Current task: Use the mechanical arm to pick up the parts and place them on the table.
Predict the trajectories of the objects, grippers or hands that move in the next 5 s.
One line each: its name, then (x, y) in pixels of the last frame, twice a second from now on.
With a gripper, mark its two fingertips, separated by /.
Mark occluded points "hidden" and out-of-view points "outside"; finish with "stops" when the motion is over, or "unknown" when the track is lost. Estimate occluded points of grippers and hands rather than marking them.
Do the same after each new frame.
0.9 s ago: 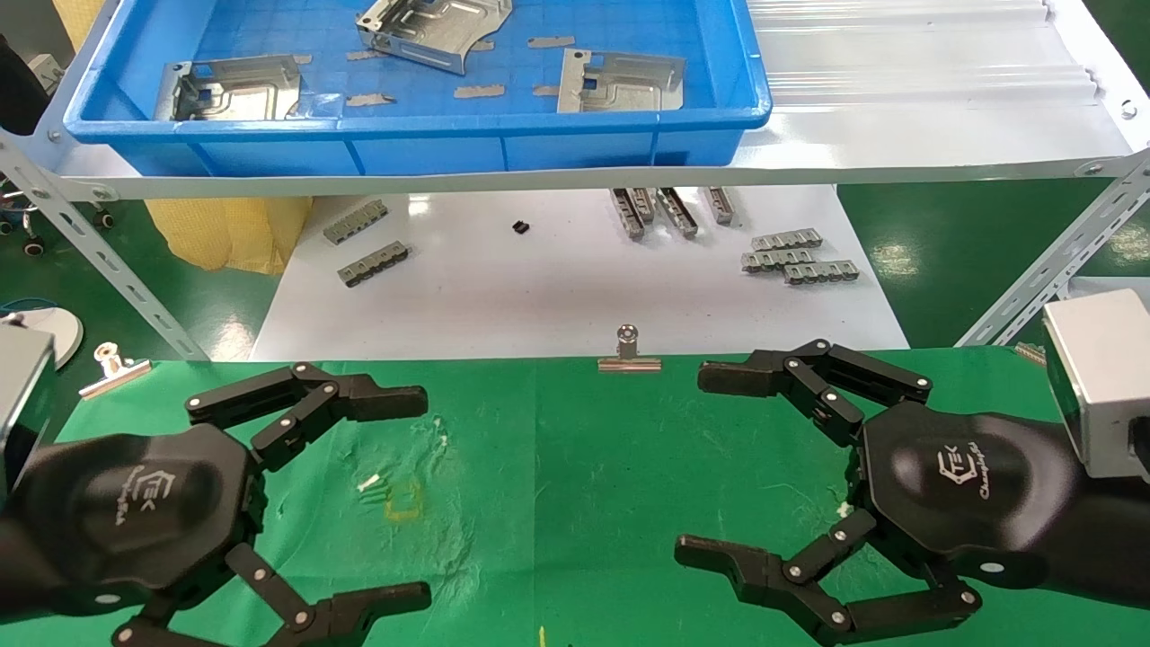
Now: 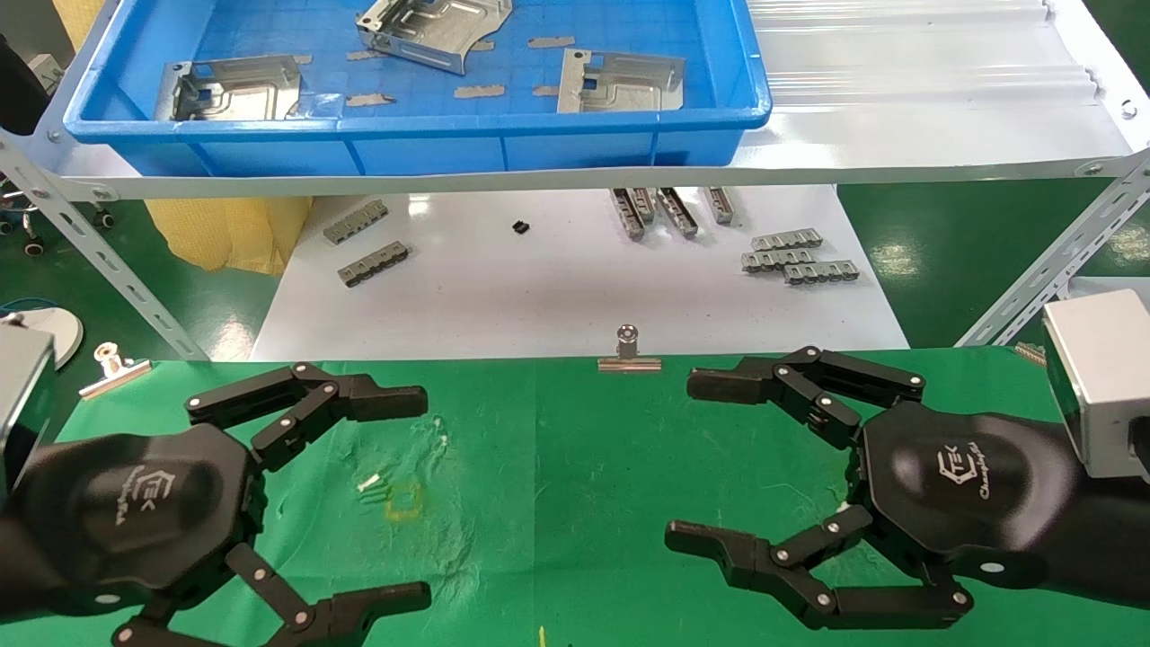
stamped metal bracket plate: (437, 23) (437, 23) (437, 23) (437, 23) (437, 23) (437, 23) (437, 23) (450, 14) (483, 8) (507, 125) (457, 361)
robot's left gripper: (425, 570)/(421, 410) (425, 570)/(421, 410) (431, 504)/(421, 352) (448, 8)/outside outside outside outside outside outside (507, 45)/(501, 30) (466, 331)/(467, 317)
robot's right gripper: (680, 537)/(690, 382) (664, 501)/(671, 406) (658, 466)/(660, 434) (658, 454)/(658, 445) (658, 454)/(658, 445) (658, 457)/(659, 443) (659, 480)/(664, 422) (672, 521)/(681, 392) (686, 546)/(695, 377) stops

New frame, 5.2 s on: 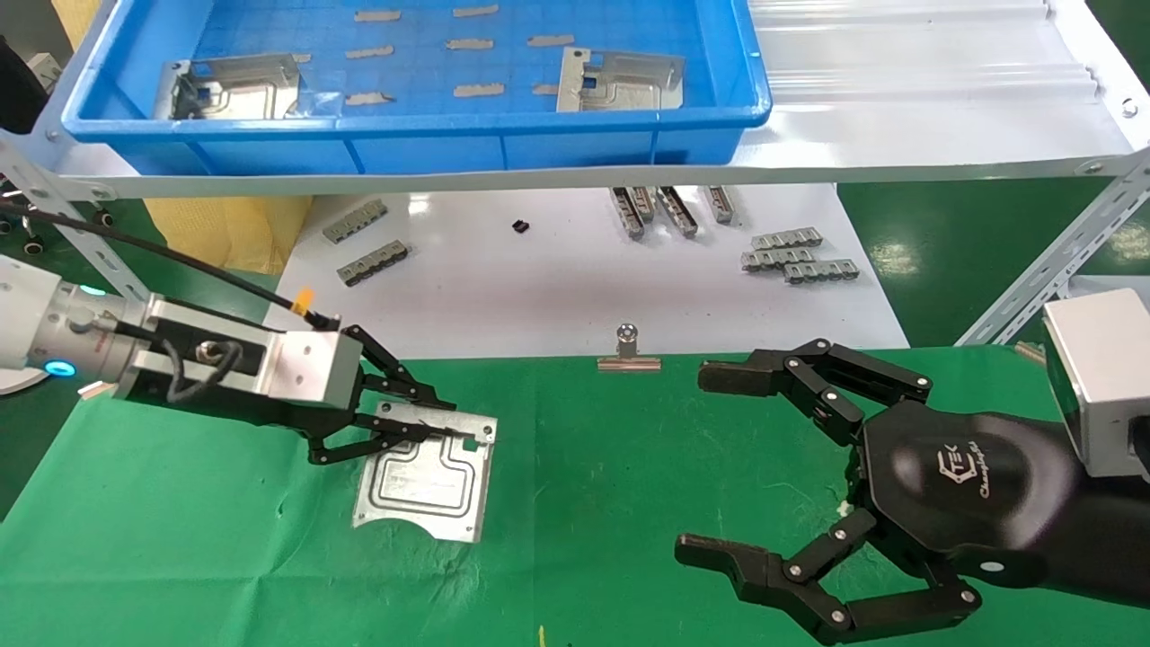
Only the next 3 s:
stamped metal bracket plate: (428, 471) (415, 496) (408, 480) stops
robot's left gripper: (454, 404)/(456, 391) (434, 441)/(437, 429) (441, 443)/(443, 417) (446, 434)/(441, 378) (445, 427)/(433, 347) (442, 418)/(423, 328) (434, 438)/(415, 333)

